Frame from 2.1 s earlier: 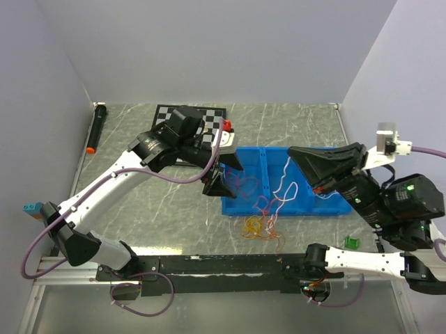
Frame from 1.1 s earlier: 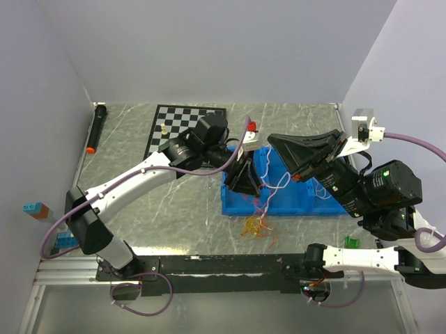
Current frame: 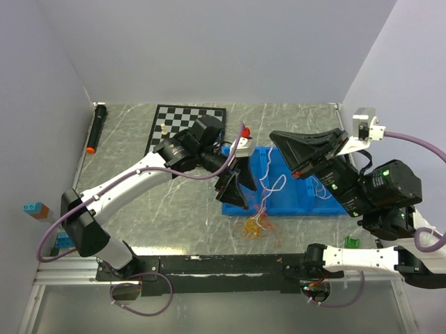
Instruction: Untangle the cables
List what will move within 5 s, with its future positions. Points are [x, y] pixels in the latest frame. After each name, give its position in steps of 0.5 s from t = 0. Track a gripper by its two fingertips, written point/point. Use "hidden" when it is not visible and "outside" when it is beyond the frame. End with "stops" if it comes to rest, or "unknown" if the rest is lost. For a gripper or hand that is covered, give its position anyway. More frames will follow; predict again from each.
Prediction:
long white cable: [269, 185] [263, 185] [259, 182] [261, 174] [307, 163] [338, 147] [327, 142] [339, 152] [344, 161] [367, 174] hidden
thin orange-red cable: [256, 208] [254, 207] [249, 205] [245, 199] [222, 194] [208, 181] [190, 185] [191, 187] [190, 190] [188, 196] [186, 206]
thin orange-red cable: [265, 226] [257, 228] [254, 226] [253, 224] [249, 217] [242, 197] [239, 190] [242, 186] [254, 195] [289, 192] hidden
yellow cable: [255, 226] [254, 225] [253, 225] [254, 225] [253, 225] [252, 223] [244, 221] stops
robot's left gripper: [256, 191]/[249, 208] [258, 193]/[253, 206] [258, 196]/[257, 201] [247, 196]/[247, 196] [212, 182]/[212, 182] [184, 164]/[184, 164] [137, 174]/[138, 174] [127, 187]/[127, 187] [127, 188]/[127, 188] [126, 192]/[127, 192] [126, 186]/[138, 197]
robot's right gripper: [265, 131]/[265, 131] [253, 128]/[253, 128] [254, 124]/[254, 124] [279, 118]/[279, 118] [352, 87]/[352, 87] outside outside outside outside outside outside

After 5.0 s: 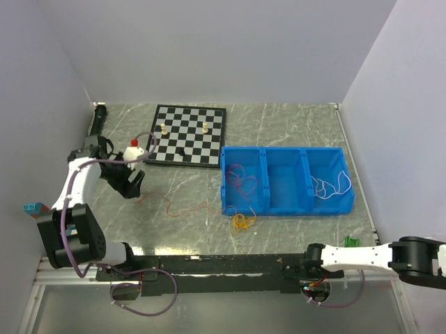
long white cable: hidden [387, 180] [383, 175] [384, 184] [385, 183] [382, 180] [383, 183] [383, 190] [384, 196] [379, 185] [356, 157]
thin orange-red cable: [185, 207] [185, 207] [185, 207] [185, 207] [188, 205] [195, 194] [213, 169] [244, 162] [242, 173] [242, 180] [243, 180]
thin orange-red cable: hidden [323, 233] [330, 235] [334, 238] [334, 238] [332, 238] [333, 238] [331, 239] [333, 240] [331, 239] [326, 236]
robot's left gripper: [127, 181]/[140, 194] [178, 178]/[181, 200] [203, 195]/[206, 215] [210, 200]/[212, 213] [204, 193]/[204, 193] [199, 171]/[199, 171] [217, 127]/[217, 127] [251, 128]/[251, 128] [247, 145]/[247, 145] [244, 155]/[246, 169] [261, 135]/[261, 165]
robot's right gripper: outside outside outside outside outside outside outside outside outside outside [410, 39]/[410, 39]

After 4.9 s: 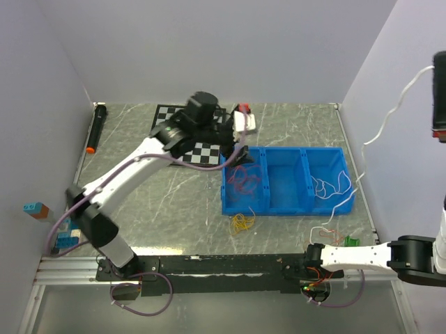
long white cable: [364, 160] [331, 146] [323, 147] [341, 149] [347, 147] [304, 125] [279, 129] [256, 147] [269, 174] [273, 186] [272, 186]
thin orange-red cable: [328, 237] [323, 234] [321, 234] [324, 235] [323, 237] [311, 213] [185, 161] [223, 229] [215, 223] [228, 231] [232, 234]
robot's left gripper: [253, 135]/[255, 162] [271, 184]/[264, 209] [288, 204]/[281, 227] [328, 202]/[318, 224] [333, 216]/[327, 225] [291, 165]/[291, 165] [230, 134]/[230, 134] [207, 185]/[207, 185] [201, 184]/[202, 193] [195, 191]/[198, 211] [214, 204]/[215, 224]
robot's right gripper: [426, 46]/[426, 46] [363, 4]/[363, 4] [354, 19]/[354, 19] [395, 22]/[395, 22] [390, 20]/[390, 20] [369, 52]/[369, 52] [358, 67]/[358, 67] [305, 92]/[305, 92] [284, 103]/[284, 103] [295, 99]/[295, 99] [297, 99]/[297, 99]

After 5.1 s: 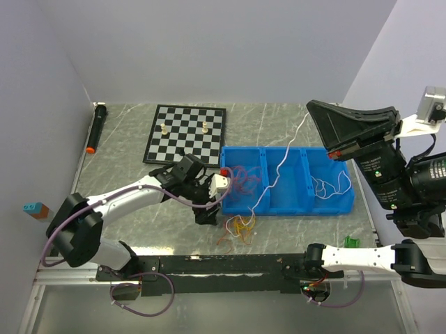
long white cable: [272, 186] [280, 188] [294, 194] [299, 193] [300, 189] [309, 188] [326, 185] [331, 181] [355, 170] [343, 165] [392, 218]
thin orange-red cable: [232, 235] [232, 235] [237, 237] [245, 239] [249, 242] [251, 242] [258, 244] [259, 243] [251, 234] [220, 249] [219, 261]
robot's left gripper: [216, 203]/[217, 224] [223, 205]/[219, 227] [234, 207]/[229, 231] [223, 189]/[225, 213] [237, 217]/[233, 243] [245, 212]/[242, 238] [260, 228]/[254, 253] [255, 236]/[254, 242] [246, 222]/[246, 222] [195, 247]/[195, 247] [183, 248]/[183, 248]
robot's right gripper: [300, 99]/[300, 99] [319, 101]/[319, 101] [344, 107]/[344, 107] [349, 104]/[349, 104] [345, 99]/[345, 99] [370, 98]/[370, 98] [380, 97]/[380, 97] [384, 97]/[384, 97] [441, 74]/[441, 74] outside outside

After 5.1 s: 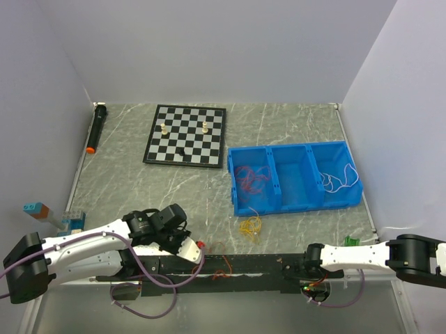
long white cable: [401, 228] [411, 159] [373, 141] [335, 124] [338, 135] [346, 180] [339, 157] [322, 157] [318, 165] [312, 180] [307, 180]
thin orange-red cable: [251, 180] [251, 180] [251, 180] [251, 180] [251, 180] [250, 181] [243, 185] [227, 187] [223, 188] stops
thin orange-red cable: [220, 263] [219, 245] [236, 212] [253, 180] [254, 181] [250, 184] [243, 187] [227, 189] [223, 190] stops
blue three-compartment bin: [295, 179] [295, 179] [295, 179] [295, 179] [295, 179] [294, 179] [286, 180] [271, 183] [267, 184] stops
chessboard with pieces: [185, 136] [185, 136] [185, 136] [185, 136] [185, 136] [185, 136] [184, 136] [178, 135] stops
robot's left gripper: [183, 247]/[183, 247] [207, 213]/[207, 213] [219, 182]/[219, 182] [247, 151]/[247, 151] [257, 146]/[257, 146] [246, 162]/[246, 162] [235, 173]/[235, 173] [216, 178]/[216, 178] [215, 180]/[215, 180] [216, 168]/[216, 187] [222, 139]/[229, 163]
robot's right gripper: outside outside outside outside outside outside outside [402, 1]/[402, 1] [425, 5]/[425, 5] [401, 15]/[401, 15] [354, 63]/[354, 63]

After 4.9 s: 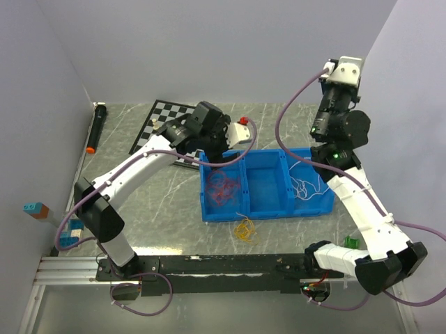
long white cable: [307, 180] [306, 182] [305, 185] stops
yellow cable: [245, 230] [245, 230] [245, 230] [245, 230] [245, 230] [245, 230] [241, 230] [237, 232] [234, 237] [233, 232] [229, 231]
robot's left gripper: [222, 140]/[228, 164] [218, 142]/[226, 166] [210, 146]/[219, 171] [208, 143]/[219, 167] [208, 145]/[218, 168] [217, 180]/[221, 204] [216, 180]/[220, 204] [216, 182]/[219, 206] [222, 198]/[219, 222] [225, 209]/[222, 232] [227, 216]/[226, 224]
robot's right gripper: [355, 59]/[355, 59] [331, 114]/[331, 114] [311, 150]/[311, 150] [305, 170]/[305, 170] [301, 157]/[310, 163] [262, 187]/[271, 187] [248, 229]/[255, 228] [245, 230]/[245, 230] [243, 233]/[243, 233] [241, 229]/[241, 229] [237, 227]/[237, 227]

